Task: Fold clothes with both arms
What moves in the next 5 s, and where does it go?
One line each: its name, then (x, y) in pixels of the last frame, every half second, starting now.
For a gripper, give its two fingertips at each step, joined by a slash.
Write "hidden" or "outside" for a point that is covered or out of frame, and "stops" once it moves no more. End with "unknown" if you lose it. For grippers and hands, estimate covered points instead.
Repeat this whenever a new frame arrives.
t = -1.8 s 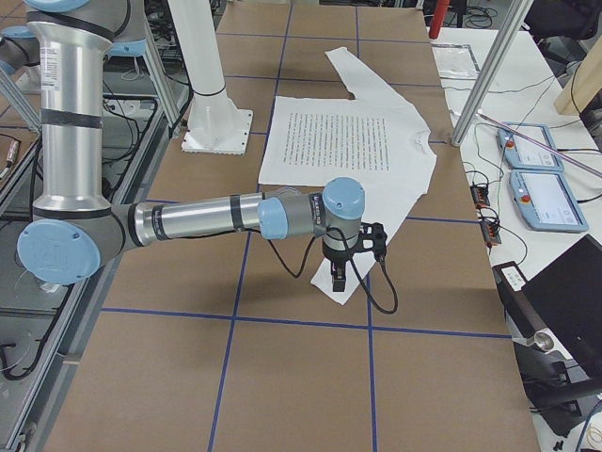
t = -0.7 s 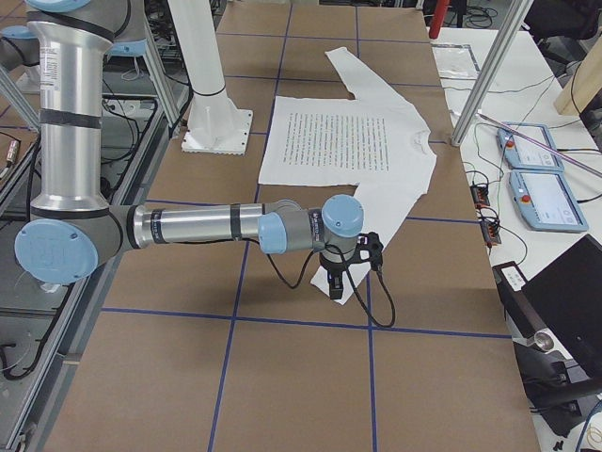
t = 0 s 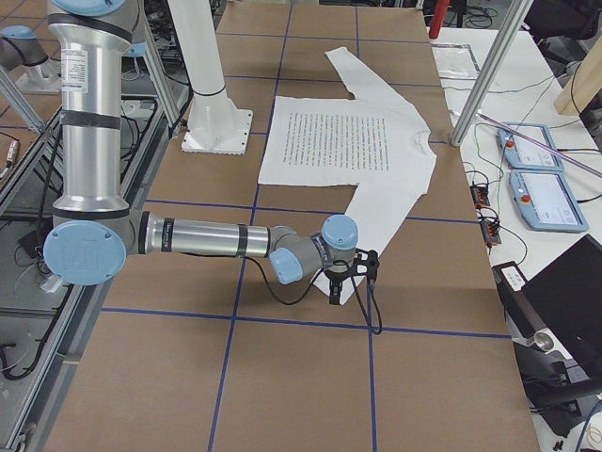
white long-sleeve printed shirt: (358, 155) (358, 155) (358, 155) (358, 155) (358, 154) (358, 152) (357, 149) (355, 144) (353, 139) stops
robot's right gripper: (337, 272)/(335, 299) (340, 283)/(335, 308) (340, 285)/(335, 309) (339, 288)/(335, 309) (337, 298)/(337, 298) (345, 254)/(345, 254) (364, 175)/(364, 176) (371, 119)/(371, 120) (358, 93)/(358, 93) (352, 92)/(352, 92) (351, 86)/(348, 94)

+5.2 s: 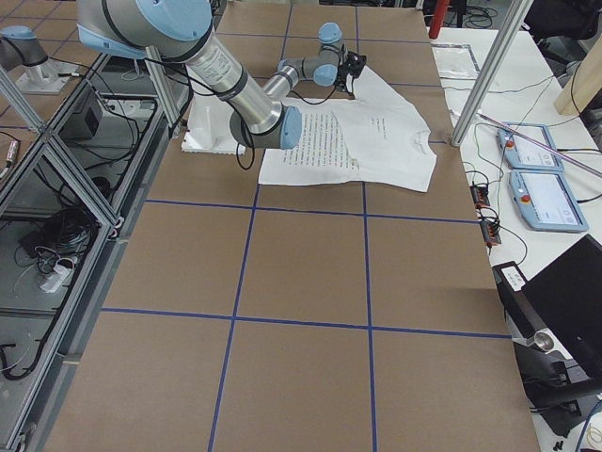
robot's left gripper: (336, 1)/(332, 5) (335, 22)/(334, 27) (338, 37)/(338, 43) (341, 43)/(341, 48) (342, 46)/(342, 51) (341, 47)/(341, 52) (341, 49)/(341, 52) (343, 50)/(343, 50) (351, 52)/(351, 52) (352, 80)/(352, 80) (355, 115)/(355, 115)
robot's right gripper: (353, 77)/(346, 91) (353, 67)/(343, 85) (351, 73)/(341, 93) (351, 76)/(341, 95) (351, 78)/(341, 97) (349, 80)/(339, 100) (351, 91)/(339, 111) (350, 103)/(339, 124) (350, 130)/(341, 151) (351, 168)/(345, 190) (346, 198)/(342, 222)

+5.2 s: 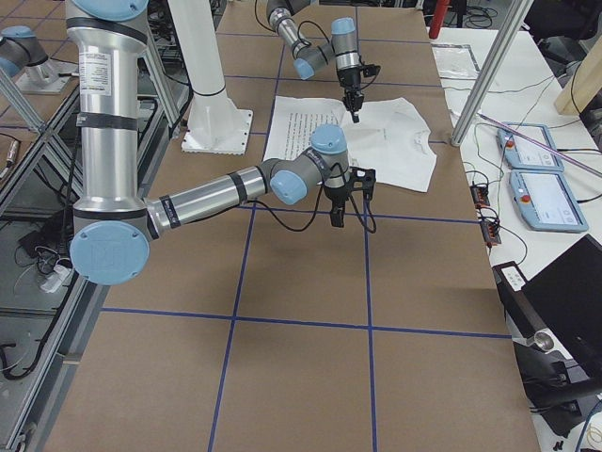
robot's left gripper: (356, 130)/(356, 130) (353, 148)/(353, 148) (347, 152)/(351, 152) (331, 128)/(336, 128) (324, 102)/(327, 101) (324, 98)/(328, 97) stops
robot's right gripper: (345, 203)/(341, 227) (345, 206)/(340, 231) (344, 203)/(340, 228) (333, 180)/(325, 204) (307, 156)/(296, 176) (286, 154)/(273, 170) (278, 162)/(264, 177) (274, 170)/(260, 183) (271, 172)/(259, 184) (265, 178)/(263, 180) (262, 179)/(262, 179)

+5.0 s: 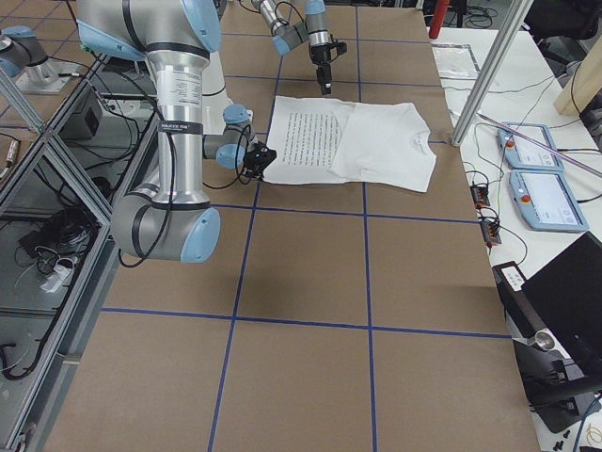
white long-sleeve printed shirt: (349, 143) (349, 143) (349, 143) (349, 143) (349, 143) (349, 143) (349, 143) (345, 141) (339, 139) (337, 138) (348, 140)
robot's left gripper: (325, 96)/(329, 95) (324, 94)/(328, 93) (304, 94)/(308, 98) (283, 92)/(287, 98) (278, 95)/(282, 101) (279, 96)/(282, 101) (279, 98)/(279, 98) (275, 89)/(275, 89) (268, 77)/(268, 77) (281, 68)/(281, 68) (325, 73)/(325, 73)
robot's right gripper: (262, 179)/(262, 179) (263, 174)/(262, 174) (264, 171)/(263, 171) (264, 171)/(263, 171) (264, 171)/(263, 171) (264, 170)/(263, 171) (264, 169)/(263, 170) (262, 160)/(261, 160) (248, 141)/(248, 142) (265, 136)/(264, 136) (310, 141)/(309, 142)

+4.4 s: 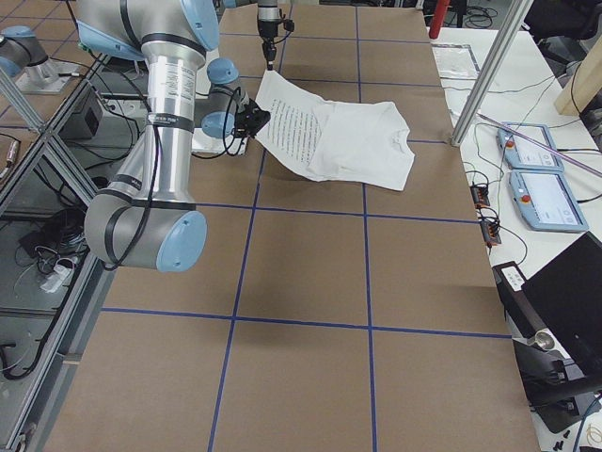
white long-sleeve printed shirt: (335, 137) (345, 139) (355, 141) (361, 141) (367, 142) (369, 142) stops
robot's left gripper: (274, 70)/(274, 70) (315, 71)/(315, 71) (355, 80)/(355, 80) (379, 89)/(379, 89) (389, 96)/(389, 96) (389, 98)/(389, 98) (390, 97)/(390, 97) (392, 86)/(394, 87) stops
robot's right gripper: (258, 136)/(257, 136) (298, 140)/(298, 141) (342, 145)/(342, 146) (376, 161)/(376, 162) (392, 173)/(392, 174) (396, 178)/(395, 179) (397, 179)/(396, 179) (402, 165)/(394, 174) (369, 167)/(358, 179) (345, 170)/(333, 180) (337, 170)/(325, 180)

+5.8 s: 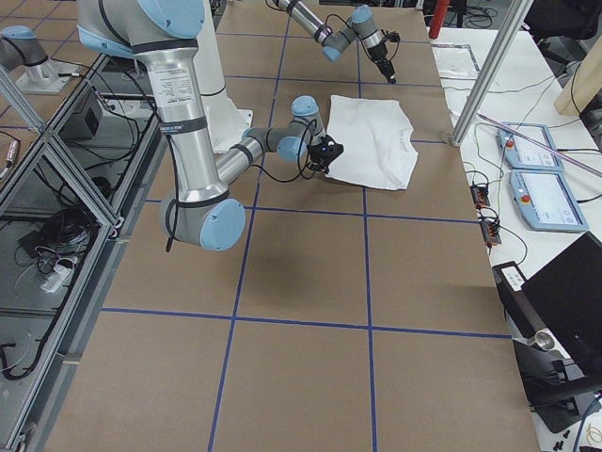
white long-sleeve printed shirt: (372, 142) (344, 150) (303, 156) (290, 158) (287, 158) (284, 157) (299, 151) (332, 140) (345, 137) stops
robot's left gripper: (391, 83)/(395, 84) (380, 81)/(383, 82) (334, 83)/(339, 82) (303, 99)/(310, 99) (294, 111)/(301, 113) (301, 115)/(303, 115) (331, 104)/(331, 105) (380, 104)/(380, 104) (393, 102)/(398, 103) (384, 89)/(390, 89) (379, 82)/(384, 82)
robot's right gripper: (326, 172)/(326, 172) (287, 155)/(287, 156) (237, 144)/(237, 144) (222, 142)/(219, 144) (240, 135)/(225, 145) (251, 134)/(233, 146) (256, 132)/(238, 145) (267, 125)/(249, 138) (295, 122)/(277, 136) (306, 125)/(291, 140) (297, 130)/(283, 145)

